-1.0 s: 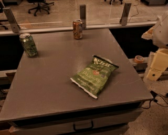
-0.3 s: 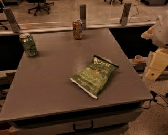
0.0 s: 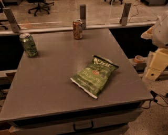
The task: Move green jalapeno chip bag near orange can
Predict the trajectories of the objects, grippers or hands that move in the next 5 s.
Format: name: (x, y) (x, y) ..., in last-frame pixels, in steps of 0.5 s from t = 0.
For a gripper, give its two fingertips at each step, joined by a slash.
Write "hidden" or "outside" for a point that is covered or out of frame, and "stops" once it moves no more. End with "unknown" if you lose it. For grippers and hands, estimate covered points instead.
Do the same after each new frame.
green jalapeno chip bag: (94, 76) (94, 76) (94, 76) (94, 76) (94, 77) (97, 69) (100, 60) (101, 57) (103, 50) (100, 42) (97, 37)
robot gripper: (146, 81)/(141, 36) (127, 81)/(125, 44) (107, 80)/(108, 49) (102, 78)/(104, 54) (98, 75)/(100, 62) (99, 64)/(100, 60) (102, 54)/(103, 50) (103, 51)/(103, 47) (105, 44)/(105, 41) (103, 36)/(104, 34) (100, 32)/(101, 30)

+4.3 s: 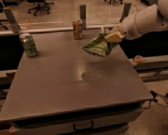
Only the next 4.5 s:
green jalapeno chip bag: (102, 44) (98, 39) (95, 34) (92, 30) (93, 31) (93, 32) (93, 37) (93, 41) (93, 42) (93, 42)
robot gripper: (104, 38)/(105, 35) (101, 33)/(102, 31) (98, 29)/(99, 27) (95, 26)/(96, 24) (95, 26)/(97, 24) (95, 28)/(97, 24) (92, 32)/(96, 24) (90, 37)/(96, 24) (102, 31)/(109, 18) (121, 20)/(128, 9)

